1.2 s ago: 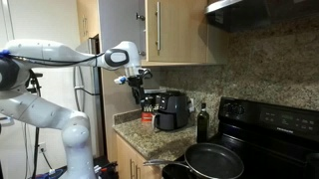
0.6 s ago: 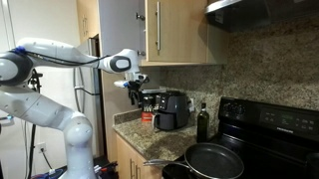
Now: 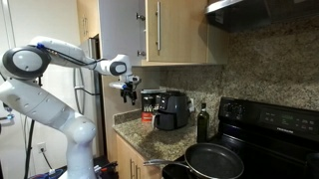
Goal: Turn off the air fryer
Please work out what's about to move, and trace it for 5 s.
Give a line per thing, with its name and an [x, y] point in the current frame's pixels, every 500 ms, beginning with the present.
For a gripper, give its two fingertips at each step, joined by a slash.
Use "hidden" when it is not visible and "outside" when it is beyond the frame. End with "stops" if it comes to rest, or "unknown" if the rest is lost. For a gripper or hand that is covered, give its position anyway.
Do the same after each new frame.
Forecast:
gripper: [134, 105]/[126, 103] [141, 107]/[134, 104] [142, 106]/[135, 103] [144, 103]/[138, 100] [147, 106]/[141, 102] [150, 106]/[144, 102] [155, 107]/[149, 103] [158, 107]/[152, 103] [160, 107]/[154, 103] [156, 108]/[151, 103] [150, 96]/[145, 91]

